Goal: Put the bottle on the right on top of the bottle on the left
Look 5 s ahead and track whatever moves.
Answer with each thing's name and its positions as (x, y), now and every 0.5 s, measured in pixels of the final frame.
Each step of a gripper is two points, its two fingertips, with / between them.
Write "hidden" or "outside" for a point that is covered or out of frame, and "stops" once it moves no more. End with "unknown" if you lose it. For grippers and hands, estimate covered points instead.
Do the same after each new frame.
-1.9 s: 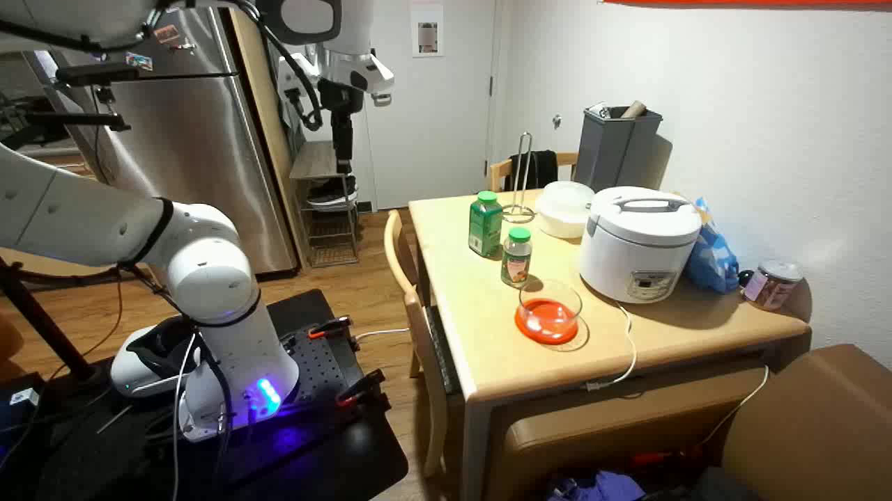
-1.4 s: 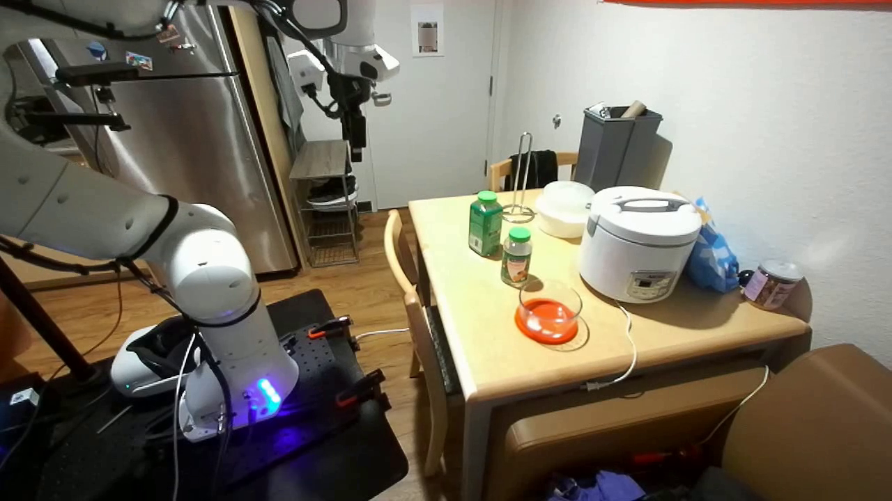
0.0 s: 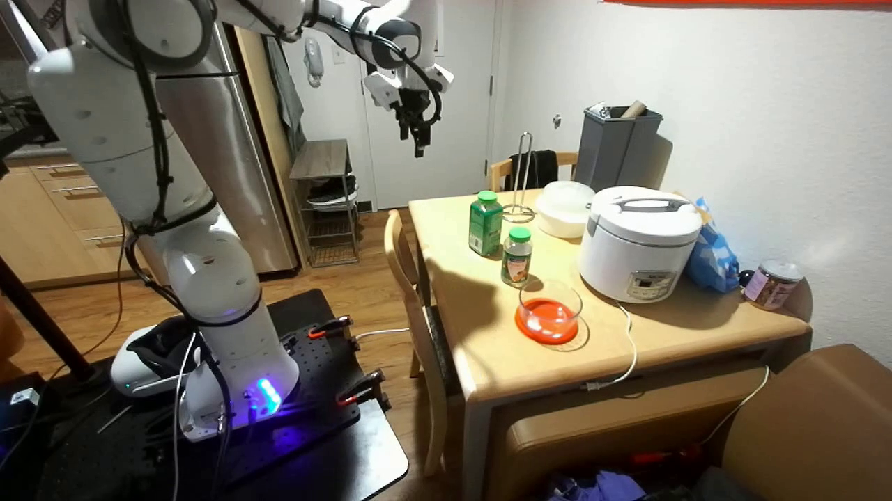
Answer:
gripper: (419, 156)/(405, 139) (428, 162)/(413, 148) (444, 172)/(431, 157) (479, 184)/(465, 174) (499, 185)/(487, 176) (492, 189)/(482, 178) (500, 201)/(494, 186) (501, 209)/(497, 193) (523, 235)/(522, 221) (526, 243)/(526, 229) (526, 246)/(528, 236)

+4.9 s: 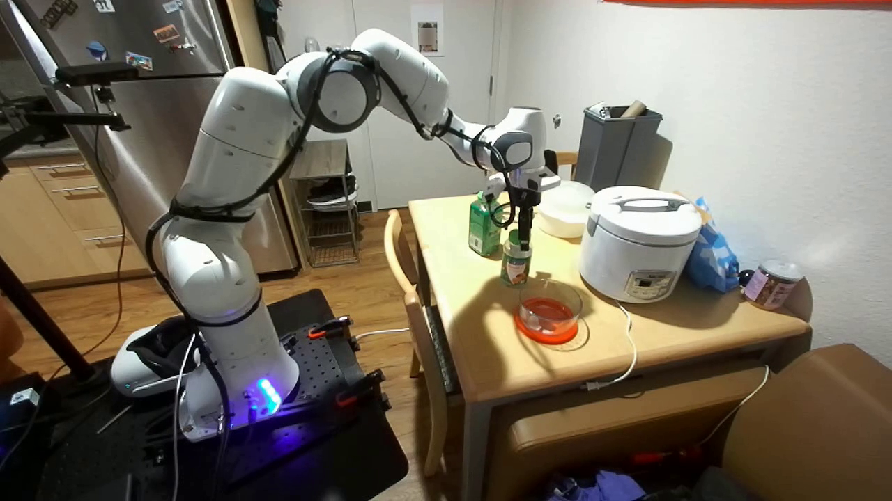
small clear spice bottle with green cap: (517, 257) (515, 242) (513, 226) (513, 187) (499, 164) (493, 160) (490, 162) stops
gripper: (525, 249)/(527, 238) (527, 238)/(529, 228) (521, 216)/(523, 207) (521, 172)/(521, 163) (508, 147)/(504, 139) (502, 143)/(496, 136) (499, 143)/(491, 137) (500, 148)/(492, 142) stops

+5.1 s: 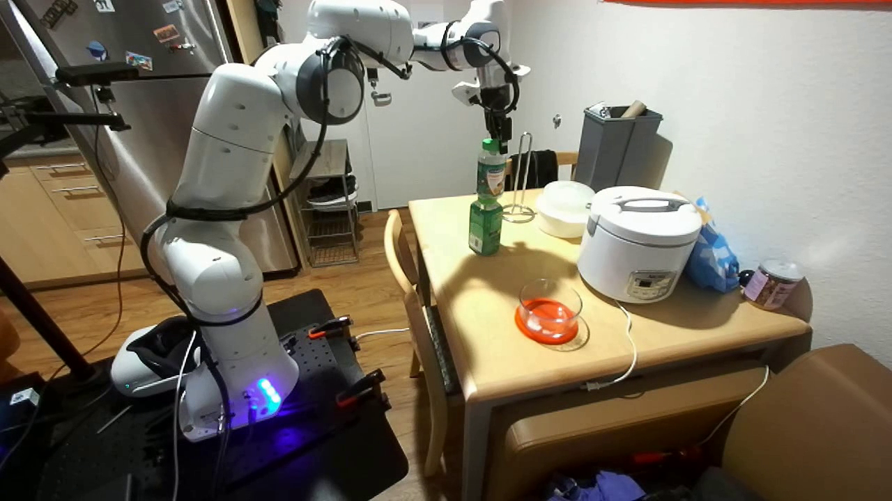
gripper: (504, 153)/(496, 147) (502, 154)/(495, 148) (501, 154)/(494, 148) (500, 154)/(493, 148) (500, 154)/(492, 147) (501, 153)/(491, 145) (501, 153)/(492, 145) (503, 153)/(494, 145) (507, 145)/(496, 135) (511, 132)/(500, 122) (518, 114)/(508, 104)

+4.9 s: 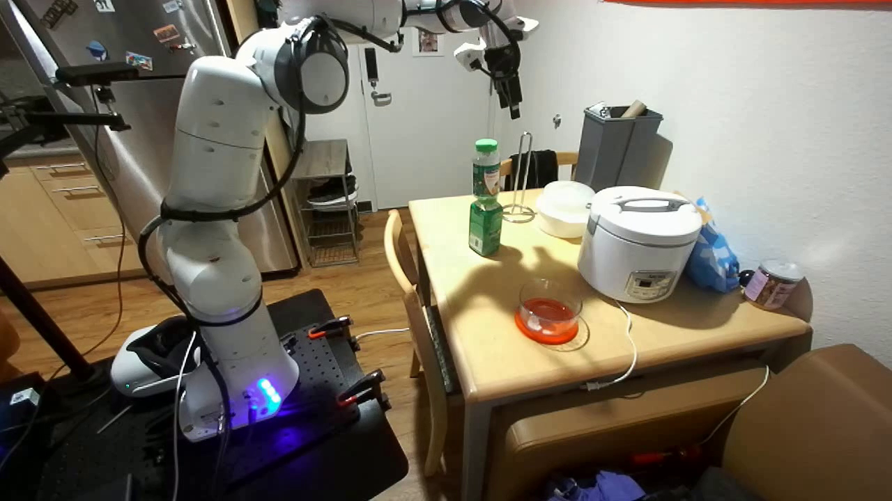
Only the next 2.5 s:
gripper: (516, 118)/(505, 107) (517, 121)/(511, 110) (498, 159)/(498, 147) (478, 190)/(482, 176) (472, 212)/(478, 197) (474, 226)/(480, 208)

